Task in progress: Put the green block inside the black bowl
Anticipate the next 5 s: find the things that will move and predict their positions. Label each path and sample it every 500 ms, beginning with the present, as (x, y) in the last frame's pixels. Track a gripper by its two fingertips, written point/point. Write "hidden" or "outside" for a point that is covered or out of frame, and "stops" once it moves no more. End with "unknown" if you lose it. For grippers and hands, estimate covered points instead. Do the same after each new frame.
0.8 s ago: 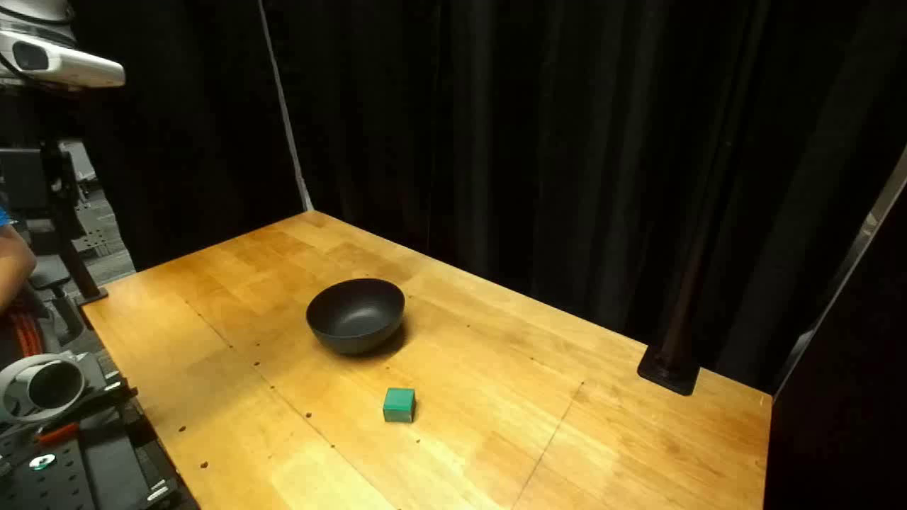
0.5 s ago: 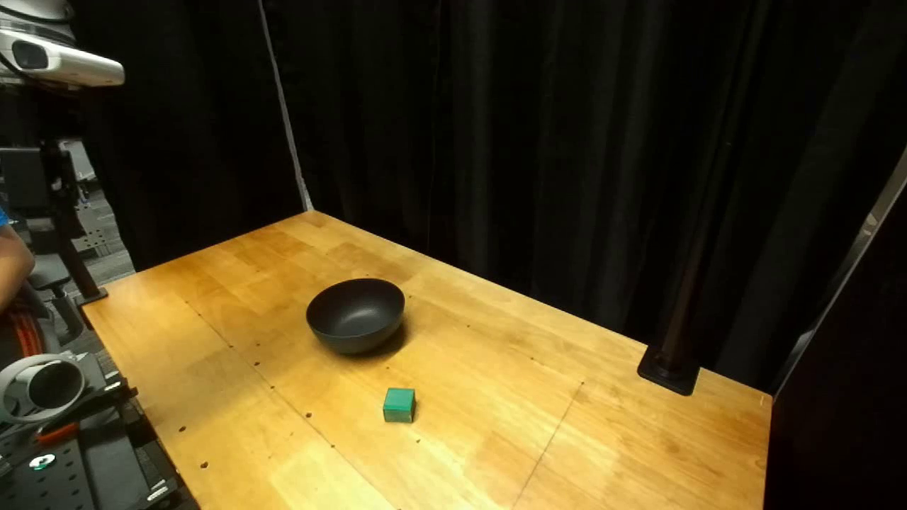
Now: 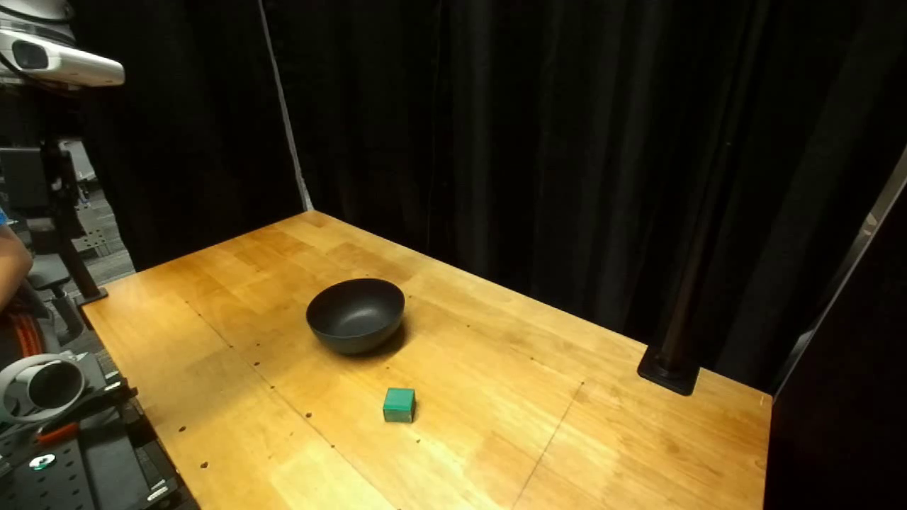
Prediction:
green block: (400, 405) (400, 405) (400, 405) (400, 405) (400, 405) (400, 405) (400, 405) (400, 405) (403, 395) (393, 371) (340, 302)
gripper: (55, 251)/(71, 239) (63, 258)/(67, 245) (73, 276)/(57, 259) (174, 258)/(175, 236) (303, 268)/(312, 241) (335, 331)/(357, 298) (353, 382)/(383, 346) (367, 413)/(400, 377) (391, 418)/(414, 392) (391, 386)/(405, 370) (325, 312)/(339, 298)

